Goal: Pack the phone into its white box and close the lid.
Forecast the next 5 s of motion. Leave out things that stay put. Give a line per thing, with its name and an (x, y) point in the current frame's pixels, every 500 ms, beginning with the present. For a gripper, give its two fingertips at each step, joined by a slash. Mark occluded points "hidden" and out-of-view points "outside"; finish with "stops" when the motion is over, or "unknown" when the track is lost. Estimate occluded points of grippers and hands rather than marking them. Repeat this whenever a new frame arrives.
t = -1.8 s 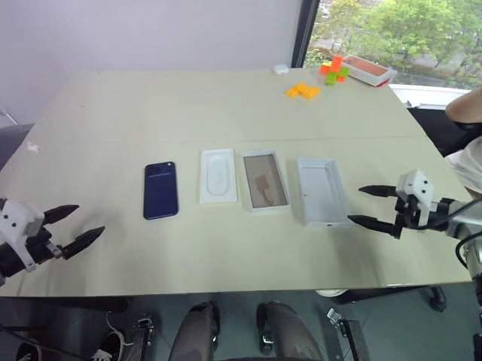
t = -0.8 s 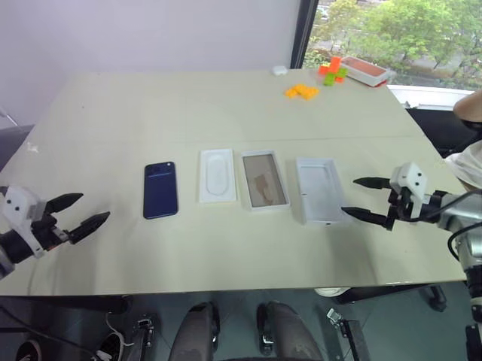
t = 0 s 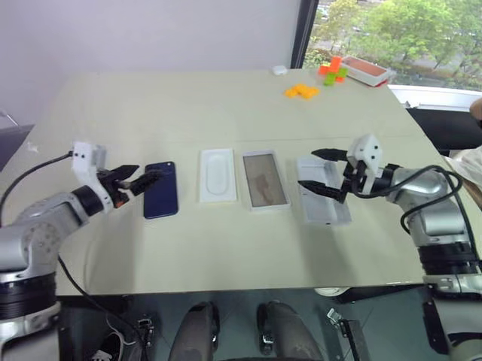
white insert tray: (218, 175) (218, 175) (218, 175) (218, 176) (220, 178) (232, 165) (249, 166) (259, 176) (262, 178) stops
left gripper: (139, 166)/(163, 173) (181, 171)/(203, 173) (197, 174)/(216, 171) (208, 177)/(222, 170) (210, 183)/(212, 176) (220, 168)/(222, 162) (238, 168)/(238, 161) (249, 177)/(252, 169) (233, 174)/(242, 172) (202, 164)/(217, 173) (178, 157)/(198, 174)
right gripper: (311, 153)/(297, 181) (304, 156)/(291, 186) (303, 155)/(290, 185) (302, 154)/(288, 184) (301, 152)/(288, 182) (306, 156)/(293, 186) (312, 159)/(300, 189) (315, 159)/(302, 189) (302, 162)/(291, 185) (280, 166)/(275, 178) (262, 174)/(261, 177)

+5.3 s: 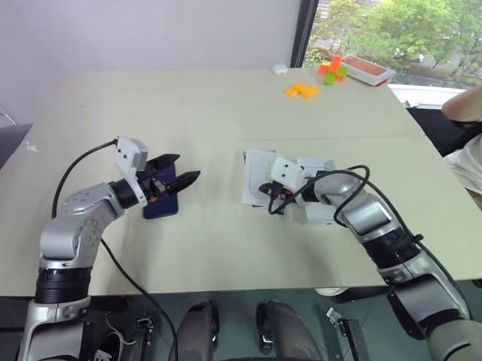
dark blue phone: (160, 190) (160, 190) (160, 190) (160, 190) (160, 190) (160, 190) (160, 190) (161, 189) (165, 188) (172, 184) (171, 185)
left gripper: (180, 155)/(200, 171) (178, 148)/(200, 165) (178, 148)/(200, 163) (176, 148)/(199, 163) (166, 149)/(188, 161) (144, 154)/(162, 160) (126, 179)/(136, 176) (135, 188)/(143, 182) (152, 187)/(160, 179) (172, 190)/(180, 183) (172, 191)/(179, 184)
right gripper: (260, 187)/(258, 190) (263, 186)/(262, 189) (259, 179)/(258, 182) (252, 188)/(251, 191) (253, 180)/(253, 182) (245, 166)/(244, 168) (204, 169)/(203, 171) (187, 183)/(186, 186) (184, 193)/(183, 197) stops

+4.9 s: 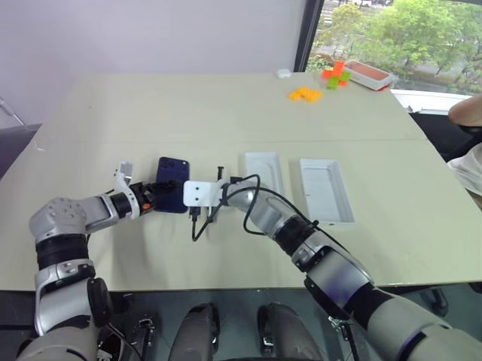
dark blue phone: (171, 185) (170, 184) (171, 181) (173, 175) (175, 168) (176, 166) (175, 162) (199, 165) (215, 176) (222, 187) (228, 192)
white insert tray: (264, 180) (262, 180) (263, 180) (264, 180) (265, 180) (263, 183) (238, 193) (237, 200) stops
white box base with brown interior: (264, 183) (263, 182) (263, 182) (264, 182) (265, 182) (263, 185) (238, 195) (237, 202) stops
left gripper: (172, 190)/(181, 183) (170, 193)/(174, 188) (171, 190)/(175, 185) (174, 184)/(177, 179) (177, 178)/(180, 173) (178, 177)/(180, 171) (175, 172)/(178, 167) (200, 178)/(203, 173) (213, 187)/(216, 182) (222, 195)/(227, 189) (229, 197)/(235, 191)
right gripper: (187, 193)/(186, 197) (187, 193)/(186, 197) (204, 194)/(204, 203) (232, 195)/(232, 212) (261, 196)/(261, 221) (260, 206)/(258, 216) (233, 217)/(231, 227) (221, 187)/(212, 216) (270, 179)/(264, 208) stops

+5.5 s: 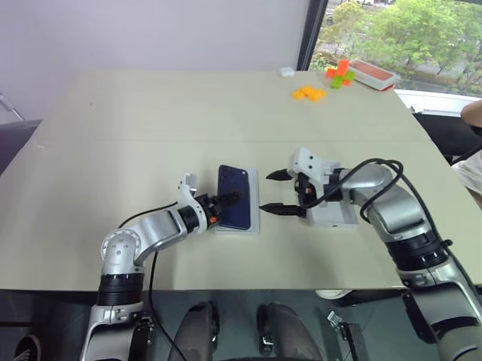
left gripper: (236, 200)/(242, 193) (230, 200)/(242, 193) (223, 200)/(236, 194) (209, 184)/(219, 178) (195, 175)/(205, 173) (189, 172)/(200, 179) (186, 169)/(197, 181) (188, 167)/(200, 178) stops
right gripper: (266, 178)/(259, 207) (264, 177)/(257, 206) (263, 175)/(256, 205) (263, 173)/(255, 202) (272, 170)/(261, 195) (287, 166)/(270, 184) (310, 167)/(288, 182) (316, 185)/(293, 193) (310, 187)/(294, 192) (304, 188)/(295, 190) (298, 189)/(291, 188)

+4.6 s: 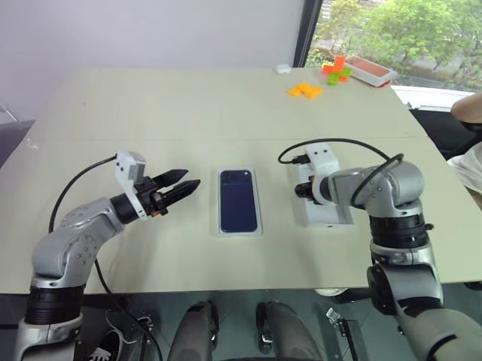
white box lid with phone picture: (325, 193) (324, 191) (324, 190) (324, 189) (286, 160) (239, 122) (218, 154) (205, 178) (198, 185) (199, 189) (205, 192)
left gripper: (188, 171)/(201, 180) (189, 170)/(202, 180) (190, 170)/(203, 180) (191, 171)/(204, 180) (187, 168)/(200, 176) (177, 162)/(190, 170) (160, 159)/(173, 166) (162, 163)/(174, 170) (165, 173)/(176, 179) (177, 180)/(182, 182) (196, 181)/(198, 183)
right gripper: (303, 189)/(295, 190) (298, 189)/(291, 188) (298, 189)/(291, 188) (298, 189)/(291, 187) (271, 157)/(265, 158) (235, 118)/(229, 115) (219, 140)/(214, 136) (207, 163)/(202, 159) (199, 174)/(193, 170) (200, 179)/(194, 175) (206, 180)/(200, 177)

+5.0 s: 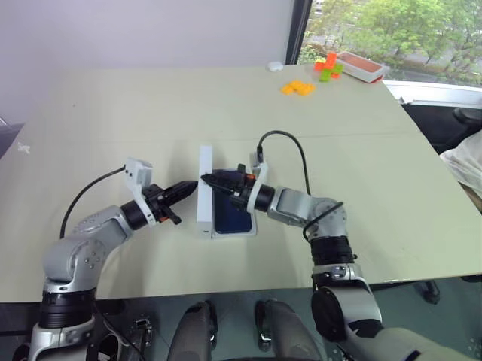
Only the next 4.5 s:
white box lid with phone picture: (205, 192) (216, 193) (219, 198) (222, 199) (227, 199) (244, 198) stops
left gripper: (196, 181)/(198, 183) (211, 190)/(213, 192) (207, 184)/(209, 187) (176, 193)/(178, 195) (203, 208)/(205, 211) (219, 202)/(221, 205) (218, 197)/(220, 200) (219, 189)/(220, 192) (225, 170)/(227, 173) (230, 162)/(232, 165)
right gripper: (206, 180)/(200, 177) (233, 174)/(226, 165) (256, 161)/(250, 155) (249, 170)/(247, 172) (247, 186)/(246, 189) (249, 187)/(248, 190) (255, 182)/(254, 185) (260, 180)/(259, 183) stops

